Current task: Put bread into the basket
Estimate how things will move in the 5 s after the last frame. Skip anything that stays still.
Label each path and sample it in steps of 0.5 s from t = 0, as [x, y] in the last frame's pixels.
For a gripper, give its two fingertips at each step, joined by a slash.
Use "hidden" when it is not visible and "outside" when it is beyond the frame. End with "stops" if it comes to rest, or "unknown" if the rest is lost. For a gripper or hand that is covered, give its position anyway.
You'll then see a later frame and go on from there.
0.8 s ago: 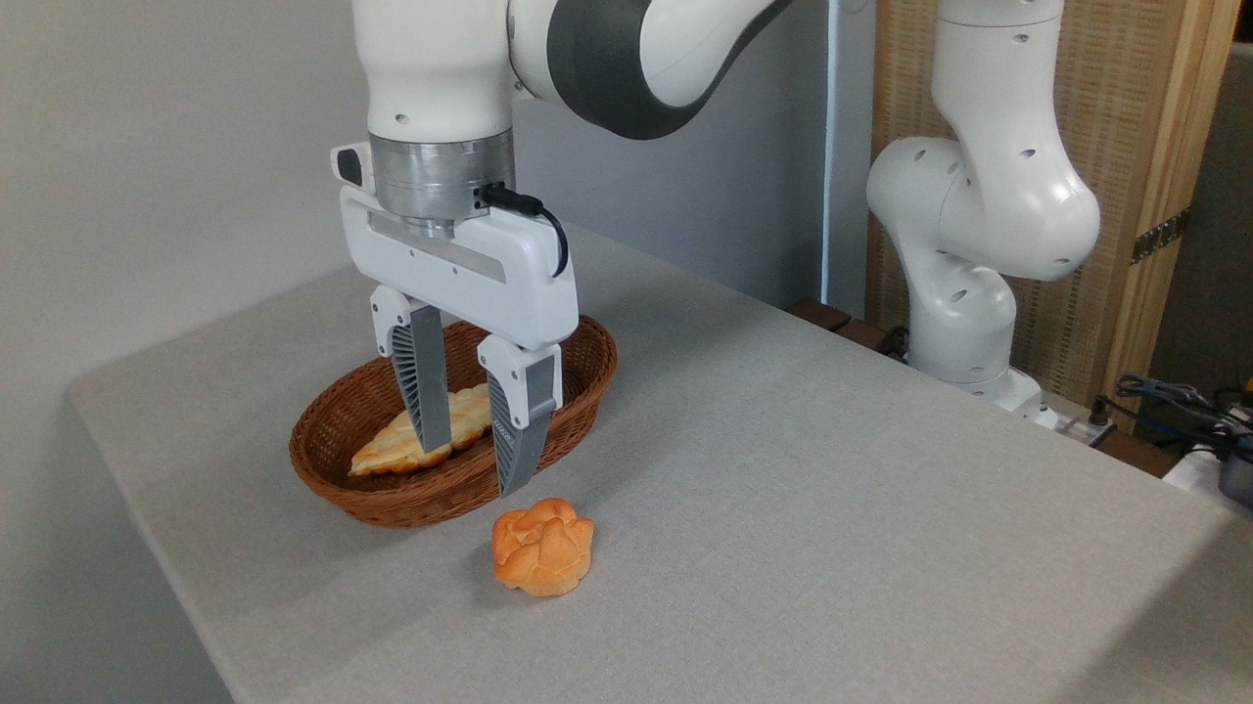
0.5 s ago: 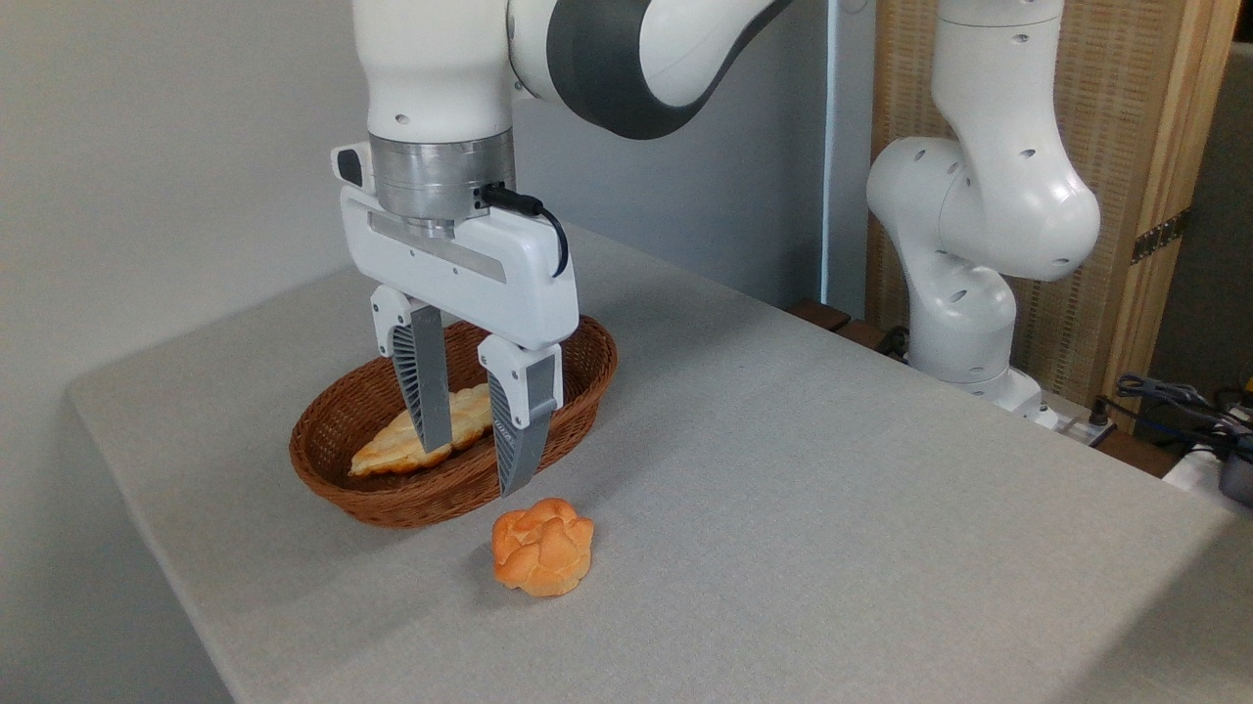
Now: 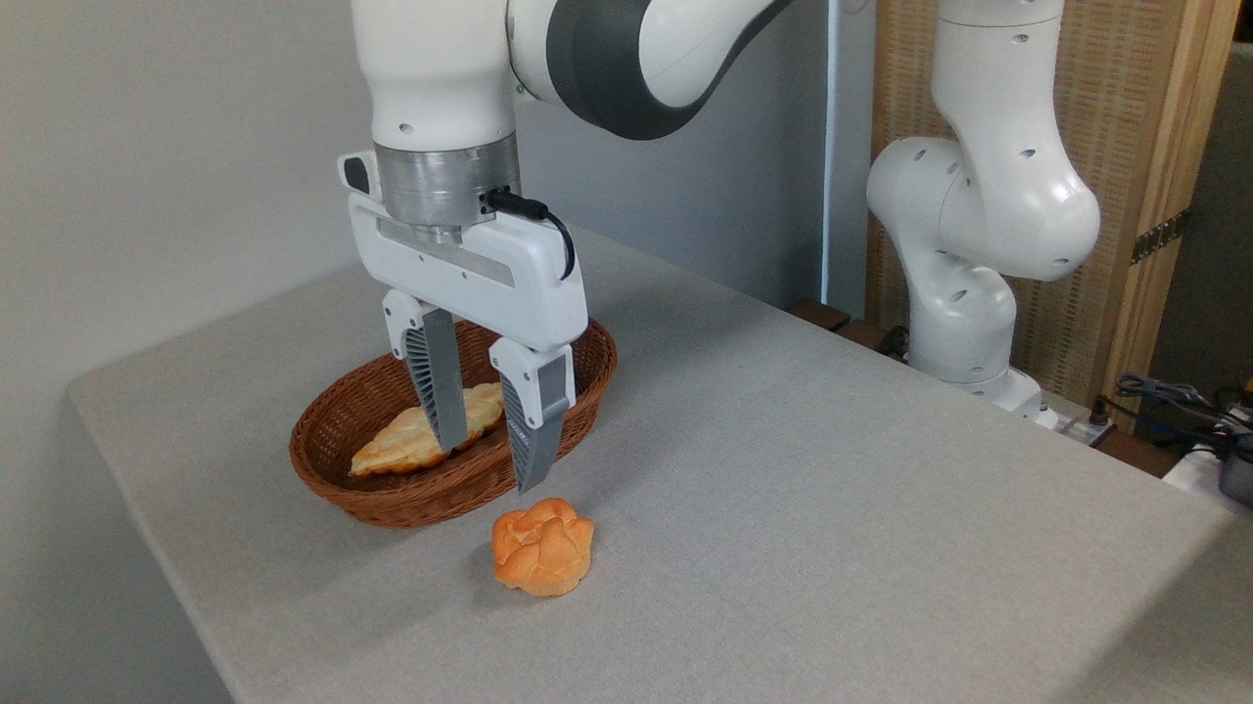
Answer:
round orange bread roll: [542, 548] [542, 548] [542, 546] [541, 545] [540, 544] [540, 544] [512, 519] [452, 446] [415, 379] [426, 389] [428, 393]
robot gripper: [452, 450]/[527, 493] [517, 481]/[587, 528] [519, 497]/[580, 542] [521, 514]/[572, 557] [523, 530]/[564, 571] [526, 534]/[557, 566] [505, 514]/[524, 531] [446, 441]/[465, 458] [407, 373]/[431, 394] [411, 371]/[442, 401] [385, 366]/[434, 412]

